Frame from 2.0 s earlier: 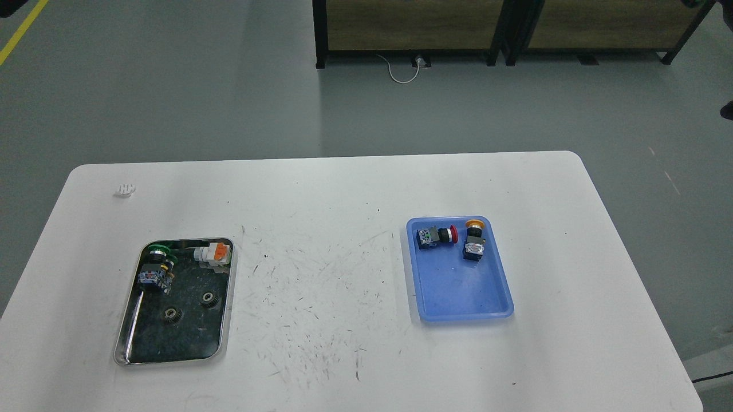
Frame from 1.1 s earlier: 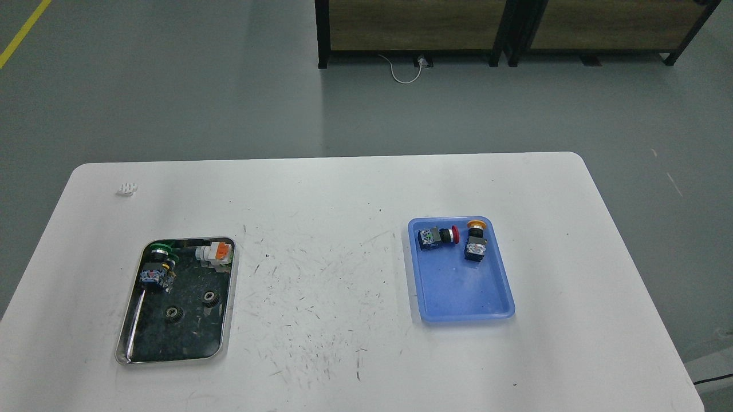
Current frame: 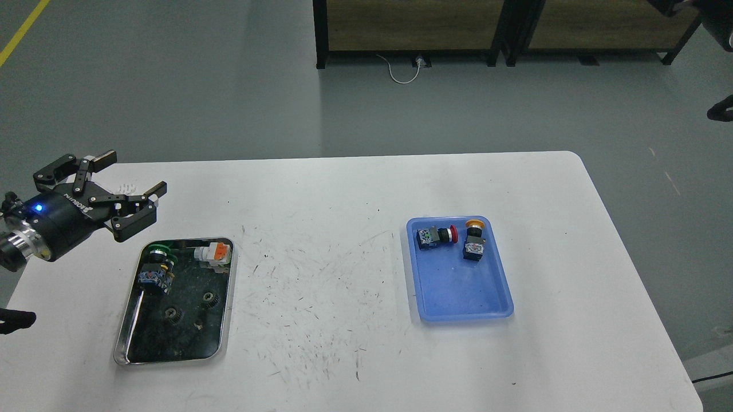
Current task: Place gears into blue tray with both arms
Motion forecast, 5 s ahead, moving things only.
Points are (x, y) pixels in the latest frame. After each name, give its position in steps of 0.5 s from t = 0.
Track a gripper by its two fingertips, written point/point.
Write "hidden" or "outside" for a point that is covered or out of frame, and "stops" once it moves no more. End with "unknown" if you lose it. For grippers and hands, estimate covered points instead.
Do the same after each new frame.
small black gear: (172, 315) (172, 315) (172, 315) (172, 315) (172, 315) (172, 315) (172, 314) (172, 294) (203, 250) (302, 270) (344, 295)
robot's left gripper: (147, 155)/(144, 194) (183, 233)/(174, 267) (184, 283)/(176, 317) (186, 298)/(175, 330) (186, 293)/(176, 323) (184, 300)/(176, 323) (181, 303)/(176, 319) (185, 302)/(181, 313) (210, 238)/(205, 249) (311, 262)/(304, 272) (352, 292)/(344, 301)
robot's right gripper: outside outside outside outside outside outside outside outside outside/(653, 2) outside/(657, 14) outside/(642, 20)

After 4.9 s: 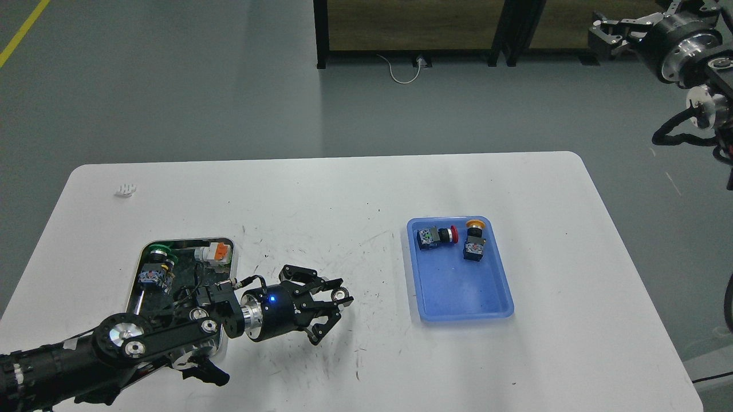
small black gear: (340, 295) (374, 295) (366, 299) (359, 301) hidden (356, 301) stops
robot's left gripper: (347, 291)/(339, 300) (384, 292)/(375, 300) (377, 297)/(367, 306) (368, 295)/(354, 308) (378, 271)/(353, 297) (342, 191)/(331, 228) (130, 130)/(133, 174) (43, 109)/(51, 157) (17, 105)/(25, 154) (14, 105)/(23, 154) (4, 104)/(13, 153)
robot's right gripper: outside/(644, 18) outside/(640, 30) outside/(638, 35) outside/(636, 37) outside/(636, 35) (589, 2)/(589, 49) (438, 74)/(454, 111) (362, 164)/(386, 193) (329, 228)/(358, 252) (328, 256)/(359, 277) (331, 274)/(362, 294)

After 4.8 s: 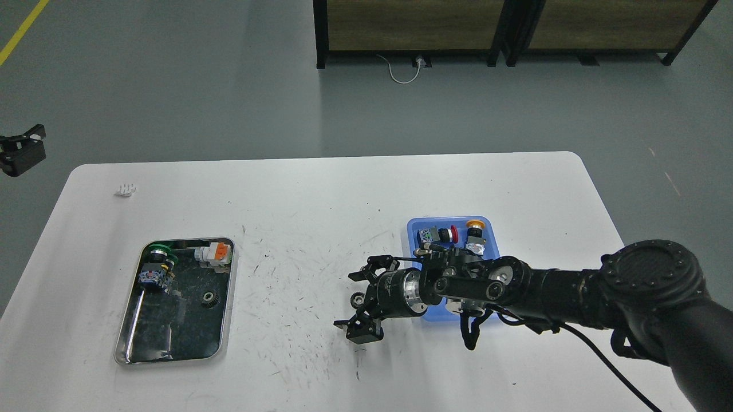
small black gear: (359, 301) (359, 301) (359, 301) (359, 301) (359, 301) (359, 301) (359, 301) (358, 301) (359, 292) (396, 270) (445, 268)
robot's left gripper: (9, 104)/(18, 153) outside outside outside outside outside outside outside outside outside outside
robot's right gripper: (330, 273)/(361, 293) (331, 273)/(362, 293) (333, 267)/(364, 288) (333, 267)/(363, 287) (337, 270)/(366, 288) (338, 274)/(361, 288) (345, 276)/(364, 287) (348, 280)/(362, 287) (350, 280)/(359, 285) (379, 235)/(387, 242) (444, 239)/(452, 246)

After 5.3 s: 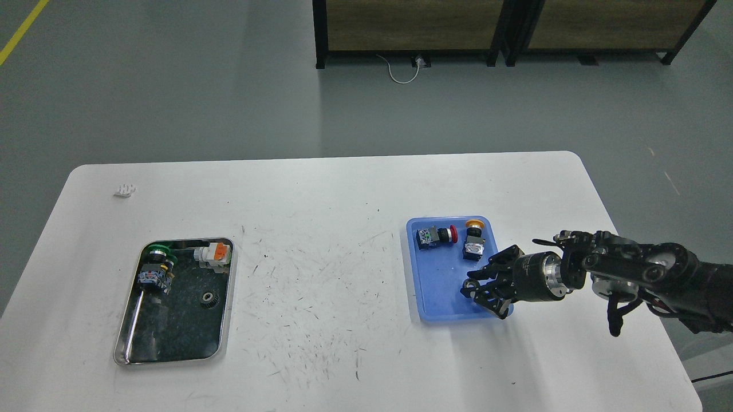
robot's left gripper: outside outside outside (30, 118)/(35, 164) (157, 219)/(142, 250) (191, 281)/(164, 299) (215, 291)/(182, 293) (225, 298)/(191, 293) (223, 298)/(189, 293) (212, 302)/(183, 297) (213, 295)/(185, 290)
robot's right gripper: (464, 262)/(472, 270) (468, 252)/(488, 273) (424, 175)/(441, 205) (474, 42)/(478, 84) (506, 23)/(508, 67) (532, 20)/(533, 64) (544, 20)/(545, 64) (551, 20)/(551, 65) stops

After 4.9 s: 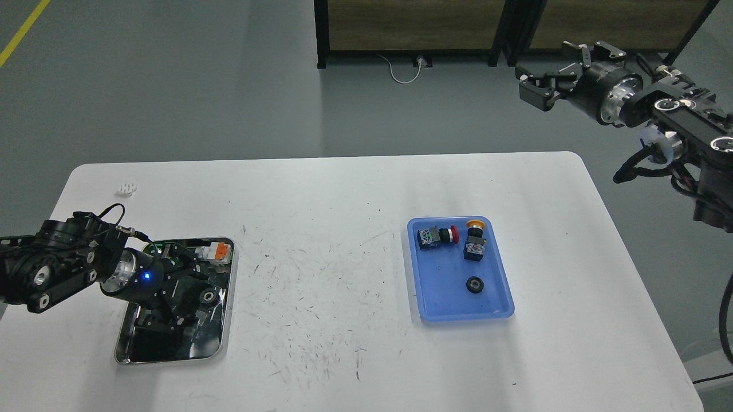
small black gear: (208, 299) (208, 299) (208, 299) (208, 299) (208, 299) (208, 299) (208, 300) (206, 297) (200, 287) (205, 263) (247, 238)
robot's left gripper: (212, 298)/(184, 293) (219, 287)/(191, 282) (215, 293)/(188, 286) (213, 295)/(187, 287) (213, 299)/(190, 291) (210, 299)/(191, 293) (207, 298)/(194, 294) (207, 295)/(195, 291) (199, 285)/(186, 280) (201, 263)/(188, 259) (241, 232)/(228, 229)

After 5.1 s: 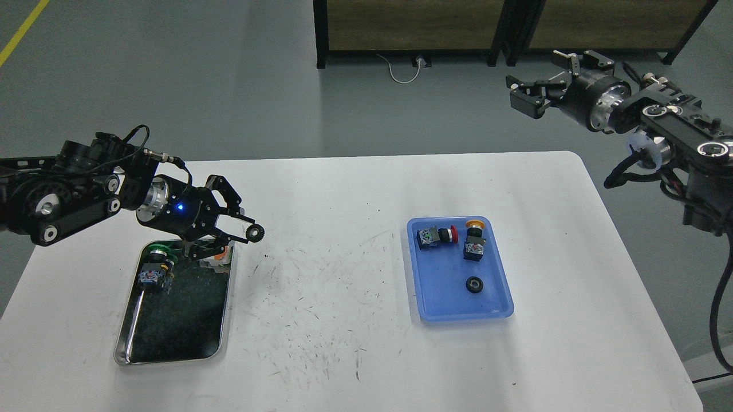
small black gear: (254, 233) (312, 252) (357, 283) (355, 285) (350, 281) (354, 280) (360, 289) (361, 288) (363, 285) (370, 271) (383, 253)
robot's left gripper: (250, 232)/(238, 228) (307, 249)/(296, 245) (353, 281)/(343, 276) (357, 287)/(346, 282) (344, 280)/(332, 277) (350, 280)/(339, 276) (357, 288)/(346, 284) (358, 288)/(346, 284) (360, 285)/(349, 282) (365, 274)/(354, 272) (377, 257)/(366, 258)
robot's right gripper: (545, 32)/(546, 76) (539, 34)/(541, 78) (539, 36)/(541, 80) (538, 38)/(540, 82) (532, 43)/(535, 86) (530, 47)/(533, 90) (524, 50)/(527, 92) (513, 52)/(517, 94) stops

